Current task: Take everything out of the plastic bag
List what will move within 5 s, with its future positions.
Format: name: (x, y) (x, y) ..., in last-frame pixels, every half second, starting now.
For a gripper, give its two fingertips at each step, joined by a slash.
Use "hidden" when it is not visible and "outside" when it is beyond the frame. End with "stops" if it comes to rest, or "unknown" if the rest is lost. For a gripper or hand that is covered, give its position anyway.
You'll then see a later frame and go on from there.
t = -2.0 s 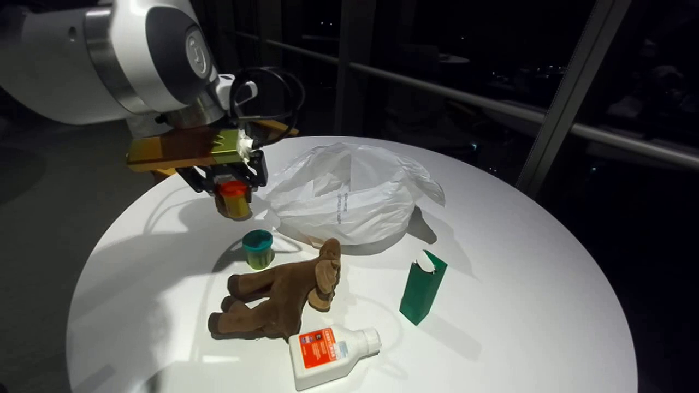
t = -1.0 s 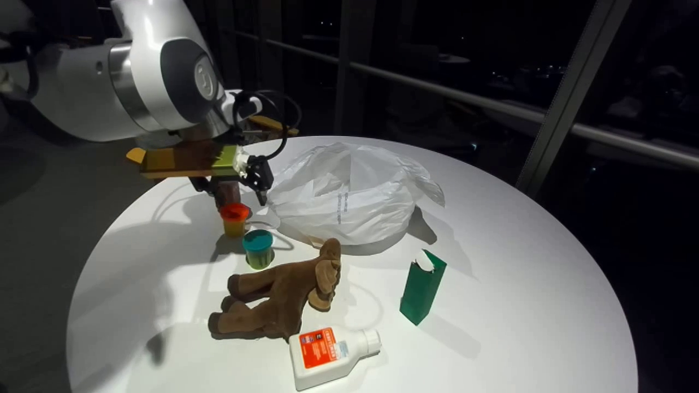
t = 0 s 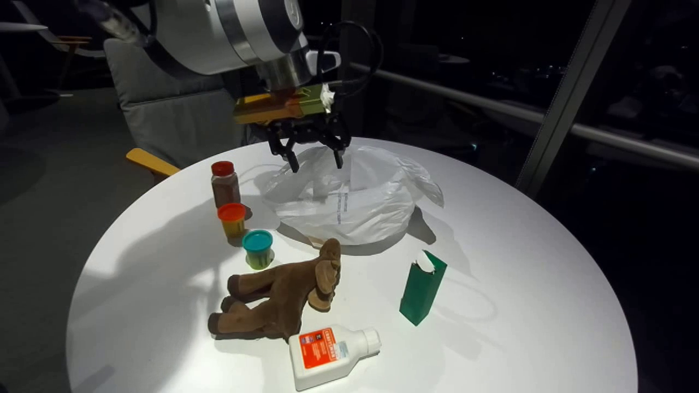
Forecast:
gripper: (339, 166)/(299, 170) (372, 195)/(331, 201) (388, 200)/(348, 206) (383, 191)/(343, 196) (366, 200)/(326, 202) (355, 208)/(315, 209) (345, 215)/(306, 216) (342, 213)/(321, 214) (362, 205)/(339, 205) (374, 173)/(349, 172) (350, 173)/(320, 172)

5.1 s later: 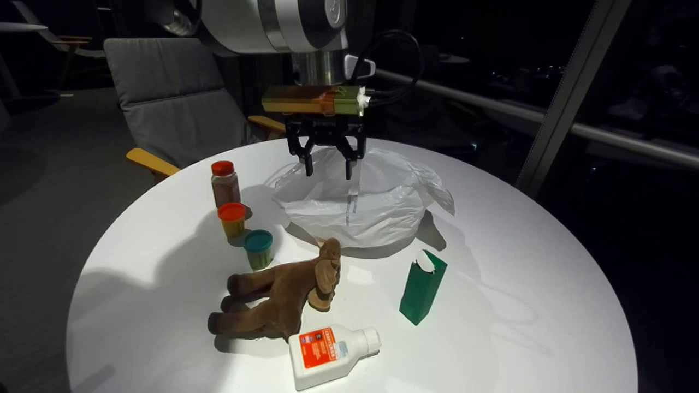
play-dough tub with pink lid: hidden hidden hidden hidden hidden hidden (368, 171) (332, 187) (273, 213) (235, 232) (223, 242)
gripper: (348, 177)/(313, 175) (361, 189)/(320, 187) (379, 205)/(338, 204) (382, 218)/(341, 217) (373, 223)/(344, 222) (372, 217)/(354, 217) (384, 183)/(364, 183) (357, 172)/(336, 171) (288, 210)/(264, 208) (242, 245)/(212, 243) (213, 258)/(181, 257)

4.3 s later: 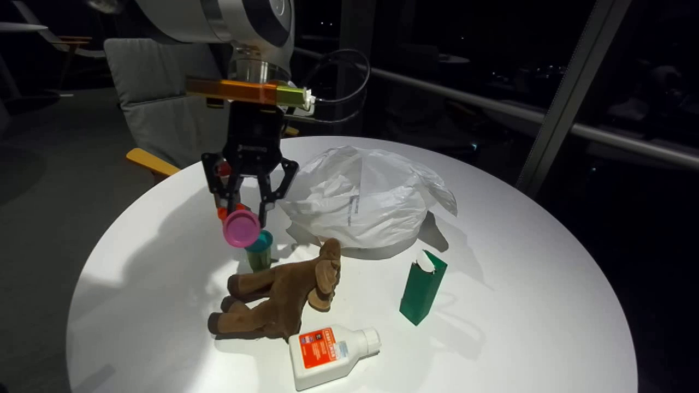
play-dough tub with pink lid: (241, 227) (229, 237) (216, 247) (204, 259) (197, 276) stops
gripper: (262, 227)/(234, 225) (223, 258)/(191, 256) (219, 252)/(190, 251) (224, 253)/(192, 252) (257, 216)/(203, 214) (320, 165)/(275, 161) (359, 178)/(319, 174) (389, 199)/(349, 193) (388, 219)/(348, 213) (382, 223)/(343, 216) (369, 221)/(330, 214)

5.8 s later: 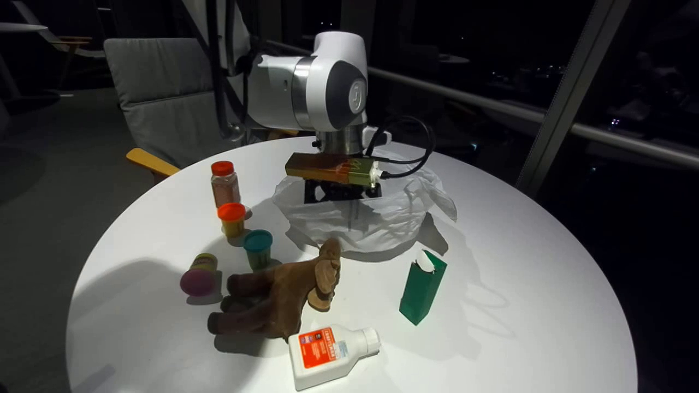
yellow play-dough tub: hidden hidden hidden hidden hidden (360, 176) (299, 170) (217, 198) (183, 218) (200, 231) (217, 238)
gripper: (363, 233)/(323, 227) (362, 229)/(323, 223) (362, 236)/(327, 231) (360, 238)/(335, 234) (386, 213)/(360, 209) (383, 185)/(355, 182) (330, 173)/(297, 169) (234, 213)/(197, 205) (201, 229)/(166, 223) (214, 239)/(182, 238) (245, 232)/(198, 235)

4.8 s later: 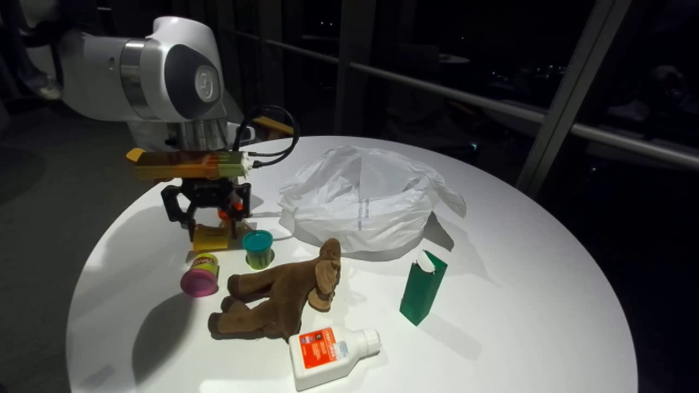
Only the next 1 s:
yellow play-dough tub: (211, 238) (225, 238) (225, 238)
gripper: (233, 236)/(196, 238) (266, 218)/(216, 220) (300, 183)/(241, 179)

